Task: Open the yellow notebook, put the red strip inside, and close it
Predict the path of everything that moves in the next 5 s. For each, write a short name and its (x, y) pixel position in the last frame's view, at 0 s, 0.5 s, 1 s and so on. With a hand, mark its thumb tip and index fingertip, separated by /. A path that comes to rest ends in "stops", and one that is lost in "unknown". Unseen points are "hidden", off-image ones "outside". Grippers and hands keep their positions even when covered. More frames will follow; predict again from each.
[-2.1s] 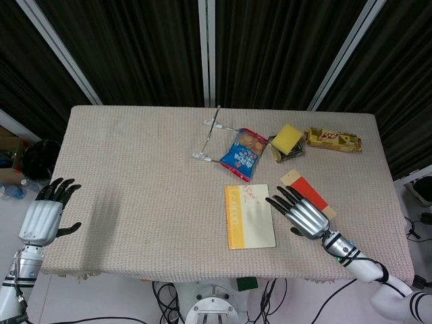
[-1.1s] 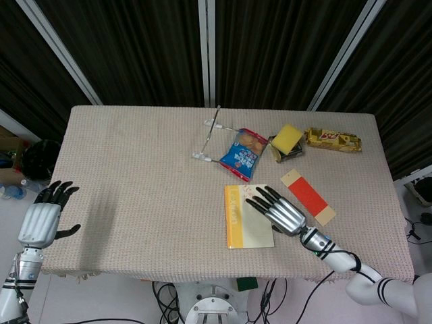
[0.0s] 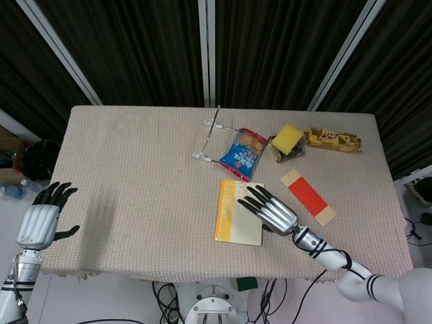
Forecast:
yellow notebook: (240, 213) (232, 207) (228, 207) (239, 214) (239, 214) (230, 213) (227, 212) (223, 212) stops
left robot hand: (79, 226)/(78, 189) (80, 226)/(79, 188) (79, 225)/(77, 188) (80, 224)/(78, 187) (81, 224)/(79, 187) (80, 225)/(78, 187) (83, 225)/(80, 187) (85, 224)/(83, 187) (82, 227)/(79, 190) (90, 224)/(89, 187) (88, 223)/(87, 186)
right robot hand: (259, 225)/(238, 200) (249, 220)/(232, 202) (240, 219)/(229, 208) (244, 220)/(235, 215) (230, 211)/(214, 204) (206, 200)/(177, 186) (221, 195)/(195, 178) (219, 209)/(197, 195) (245, 197)/(223, 177) (304, 197)/(287, 180) (316, 192)/(300, 174)

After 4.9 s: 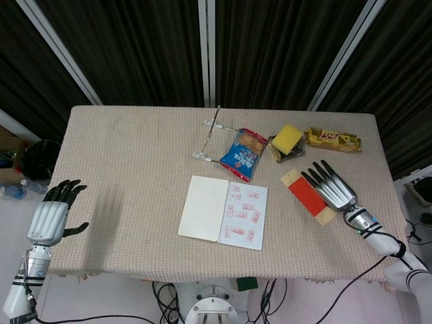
red strip with tan ends: (308, 197) (303, 198) (285, 198) (281, 198) (281, 198) (283, 198) (276, 200) (259, 206) (243, 213) (236, 215) (235, 215)
right robot hand: (317, 191)/(302, 173) (313, 194)/(295, 177) (293, 210)/(269, 186) (293, 210)/(266, 187) (288, 203)/(267, 187) (286, 201)/(271, 187) (277, 202)/(265, 190) (259, 206)/(248, 196) (243, 211)/(231, 203) (238, 215)/(221, 201) (237, 224)/(213, 207)

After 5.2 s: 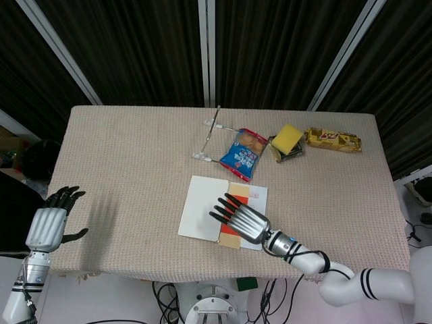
yellow notebook: (223, 213) (223, 213) (223, 213) (223, 213) (223, 213) (223, 212) (223, 212) (223, 212) (223, 211) (225, 205) (233, 207)
left robot hand: (88, 229)/(85, 192) (86, 231)/(83, 194) (85, 232)/(82, 195) (87, 231)/(84, 195) (87, 231)/(84, 194) (86, 232)/(83, 195) (86, 233)/(83, 196) (83, 235)/(78, 198) (82, 235)/(77, 199) (84, 234)/(79, 197) (86, 232)/(83, 195)
right robot hand: (235, 229)/(209, 213) (219, 246)/(191, 231) (217, 243)/(188, 227) (243, 233)/(212, 209) (241, 224)/(212, 202) (231, 226)/(209, 212) (220, 231)/(207, 226) (188, 240)/(177, 229) (188, 240)/(176, 230) (189, 229)/(175, 217) (195, 227)/(181, 212)

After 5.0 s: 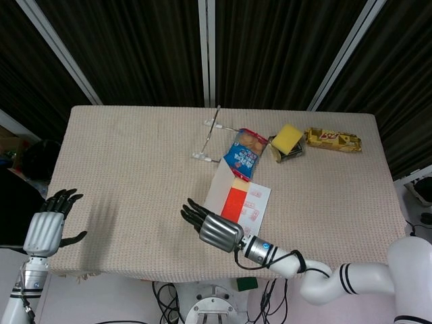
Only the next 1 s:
yellow notebook: (233, 207) (240, 210) (241, 211)
left robot hand: (86, 232)/(83, 195) (89, 230)/(86, 194) (93, 228)/(91, 191)
right robot hand: (195, 227)/(181, 212) (213, 227)/(201, 209) (236, 242)/(227, 237)

